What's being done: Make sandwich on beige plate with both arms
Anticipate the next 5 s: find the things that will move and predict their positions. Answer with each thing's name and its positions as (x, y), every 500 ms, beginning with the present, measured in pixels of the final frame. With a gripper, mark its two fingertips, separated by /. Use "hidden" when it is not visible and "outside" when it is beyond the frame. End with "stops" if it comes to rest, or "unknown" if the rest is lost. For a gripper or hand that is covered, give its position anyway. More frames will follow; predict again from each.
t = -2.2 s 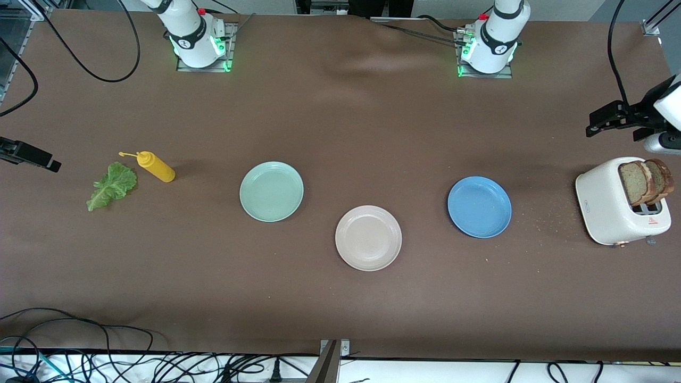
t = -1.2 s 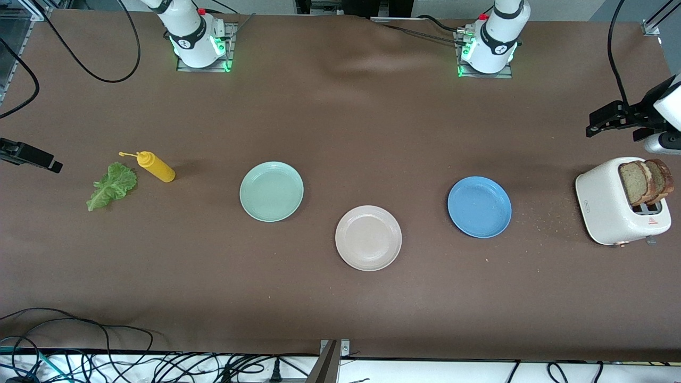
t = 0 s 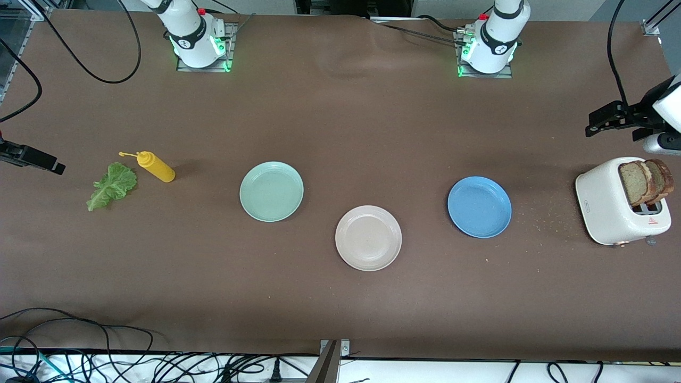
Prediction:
robot's left gripper: (588, 132)/(632, 136) (588, 132)/(632, 136) (588, 132)/(632, 136) (589, 132)/(632, 136) (596, 143)/(639, 144) (613, 151)/(655, 149) (612, 160)/(653, 156) (613, 174)/(654, 170) (611, 182)/(650, 182) (616, 177)/(655, 179) (622, 175)/(662, 176)

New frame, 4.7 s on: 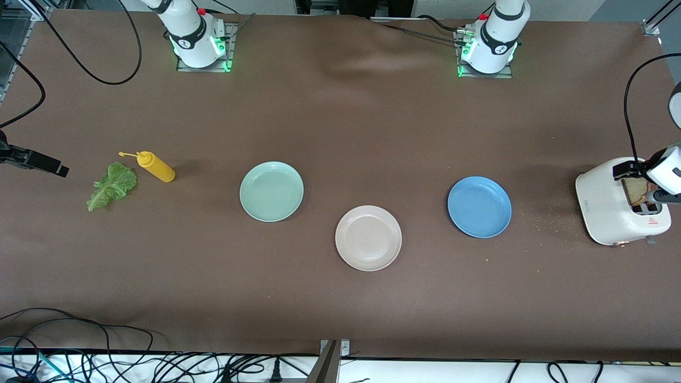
bread slice: (635, 184) (635, 184) (635, 184) (635, 184) (601, 185) (543, 187) (485, 188) (426, 202) (374, 215) (366, 226) (367, 234)
robot's left gripper: (618, 177)/(657, 179) (623, 173)/(663, 174) (618, 174)/(653, 175) (630, 171)/(647, 172) (640, 171)/(646, 172) (605, 165)/(608, 166) (495, 172)/(497, 172) (427, 185)/(429, 185) (382, 200)/(383, 200) (371, 213)/(372, 213) (375, 219)/(378, 219)
robot's right gripper: (29, 165)/(65, 172) (29, 165)/(65, 172) (29, 165)/(65, 173) (30, 165)/(65, 173) (30, 165)/(65, 173) (30, 165)/(65, 173) (31, 165)/(66, 173) (30, 165)/(65, 173) (26, 164)/(58, 175) (52, 176)/(80, 188) (73, 183)/(100, 194)

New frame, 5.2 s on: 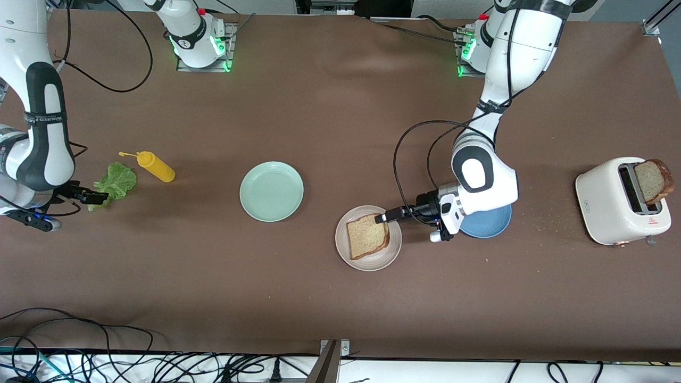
green lettuce leaf: (113, 186) (113, 186) (113, 186) (113, 184) (110, 184) (107, 184) (87, 185) (71, 180) (91, 185) (137, 197) (209, 208)
robot's left gripper: (375, 220)/(381, 220) (388, 222)/(403, 224) (428, 212)/(448, 216) (500, 191)/(529, 190) (536, 180)/(565, 176) (552, 168)/(584, 164) (560, 145)/(596, 144) (566, 133)/(606, 134) (582, 129)/(625, 131) (585, 131)/(628, 134) (593, 135)/(636, 137)
robot's right gripper: (78, 185)/(105, 196) (88, 185)/(114, 196) (94, 180)/(118, 192) (97, 180)/(115, 189) (109, 185)/(114, 187) (109, 186)/(111, 188) (84, 188)/(86, 189) (66, 182)/(69, 183) (69, 182)/(71, 183) (134, 199)/(137, 200) (207, 210)/(209, 212)

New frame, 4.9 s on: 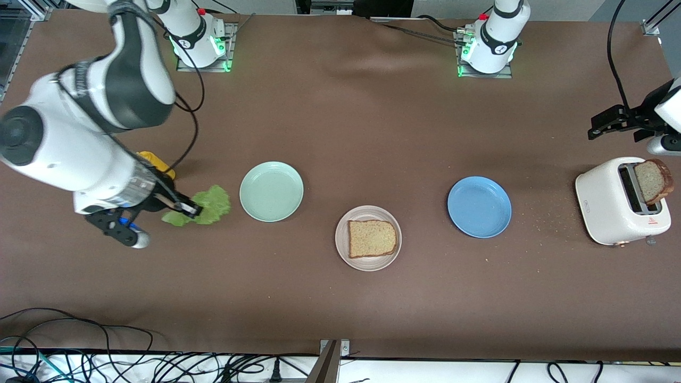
green lettuce leaf: (200, 206) (249, 216) (307, 236) (345, 233) (365, 230) (369, 229) (369, 233) (365, 238) stops
robot's right gripper: (195, 209)/(197, 211) (244, 216)/(246, 218) (304, 235)/(304, 238) (344, 237)/(345, 239) (361, 226)/(361, 228) (363, 228)/(363, 230) (363, 232)/(363, 234) (363, 225)/(363, 241) (364, 224)/(364, 248) (321, 218)/(324, 247) (237, 200)/(253, 230)

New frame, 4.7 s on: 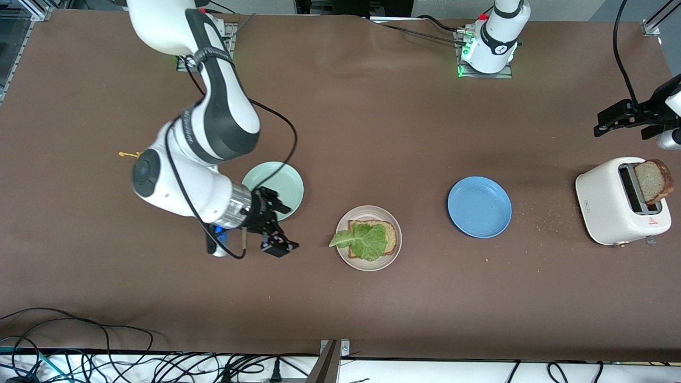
robot's right gripper: (289, 212)/(296, 245) (182, 189)/(204, 215) (77, 183)/(113, 194) (59, 190)/(98, 195) (57, 190)/(95, 194) (52, 191)/(90, 194) (51, 201)/(81, 197) (78, 209)/(97, 191) (99, 208)/(110, 181) (113, 192)/(119, 164) (121, 176)/(126, 149)

